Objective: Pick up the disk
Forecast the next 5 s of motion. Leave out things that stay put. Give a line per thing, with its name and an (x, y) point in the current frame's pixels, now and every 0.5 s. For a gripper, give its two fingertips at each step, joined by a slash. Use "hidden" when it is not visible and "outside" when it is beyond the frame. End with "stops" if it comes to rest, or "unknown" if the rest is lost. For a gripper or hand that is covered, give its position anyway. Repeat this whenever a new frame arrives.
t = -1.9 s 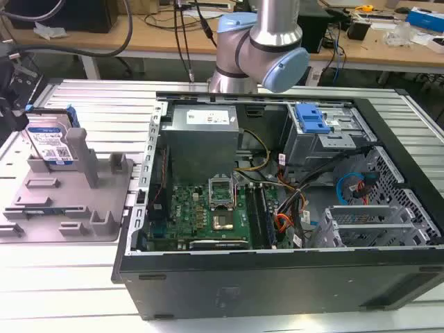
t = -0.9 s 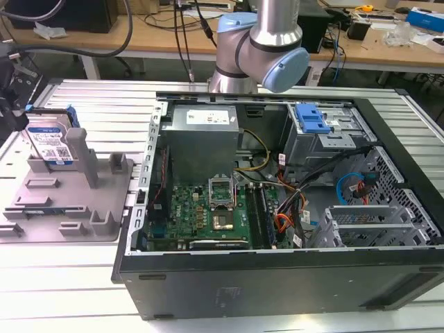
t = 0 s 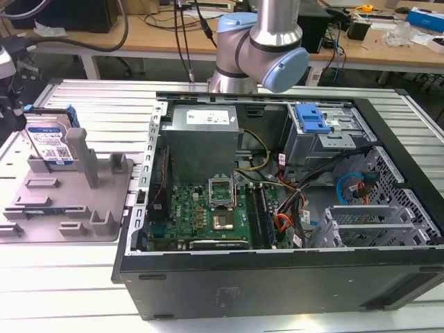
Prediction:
robot gripper: (20, 129)/(27, 114) (20, 129)/(27, 114) (21, 128)/(25, 116) (26, 125)/(21, 119) (31, 122)/(17, 123) (34, 121)/(15, 125) (34, 121)/(14, 127) (34, 121)/(12, 131) (33, 120)/(9, 136) stops

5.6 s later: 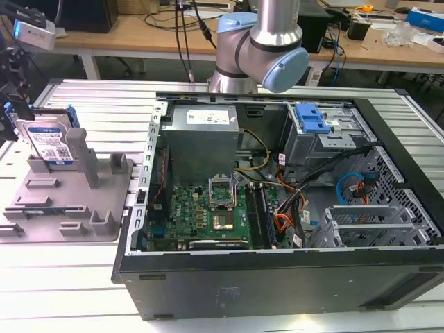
robot gripper: (30, 119)/(12, 139) (35, 113)/(18, 131) (41, 105)/(24, 122) (47, 96)/(32, 111) (44, 94)/(30, 110) (39, 95)/(26, 110) (34, 96)/(21, 111) (28, 97)/(17, 112) (27, 99)/(16, 113) (28, 102)/(18, 116) (30, 105)/(20, 120)

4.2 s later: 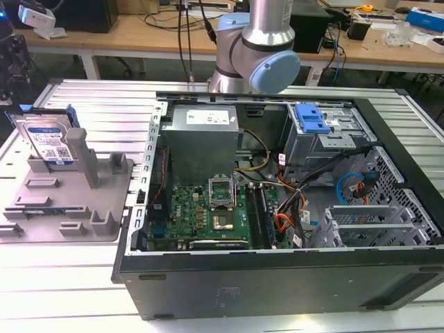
robot gripper: (27, 99)/(17, 114) (29, 103)/(19, 118) (31, 106)/(21, 121) (32, 108)/(22, 123) (32, 111)/(24, 126) (33, 114)/(25, 128) (33, 117)/(27, 128) stops

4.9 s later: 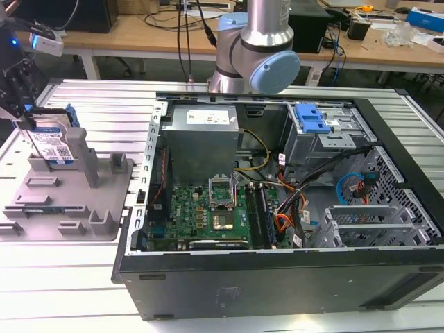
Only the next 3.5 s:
hard disk in blue caddy: (49, 137) (48, 135) (46, 128) (40, 114) (34, 101) (28, 87) (20, 69) (11, 51)

